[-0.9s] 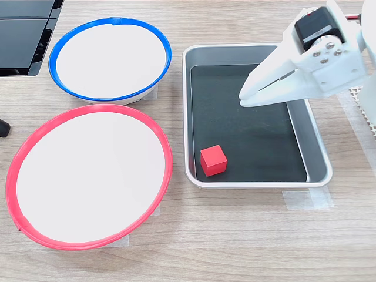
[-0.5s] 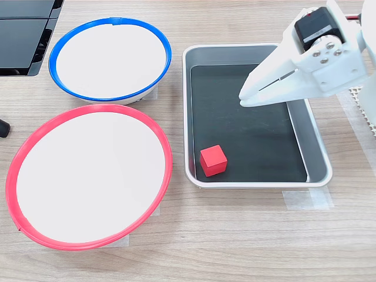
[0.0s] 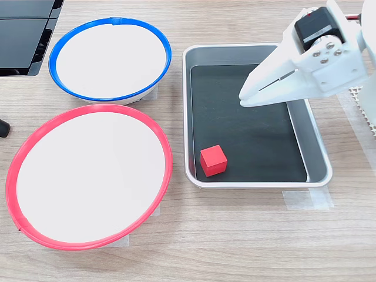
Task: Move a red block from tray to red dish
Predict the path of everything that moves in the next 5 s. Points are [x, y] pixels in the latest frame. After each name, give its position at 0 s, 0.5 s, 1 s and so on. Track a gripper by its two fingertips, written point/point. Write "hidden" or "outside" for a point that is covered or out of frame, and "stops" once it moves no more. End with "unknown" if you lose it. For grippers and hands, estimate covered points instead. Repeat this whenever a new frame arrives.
red block: [213, 160] [213, 160] [213, 160] [213, 160] [218, 155] [241, 128] [249, 111] [109, 170] [81, 190] stops
white robot gripper: [240, 97]/[241, 104] [239, 95]/[240, 102] [231, 104]/[232, 97] [221, 162]/[211, 128] [234, 171]/[222, 137] [252, 144]/[242, 117] [251, 129]/[249, 106] [99, 186]/[112, 170] [70, 123]/[79, 125] [209, 89]/[209, 95] [240, 98]/[241, 105]

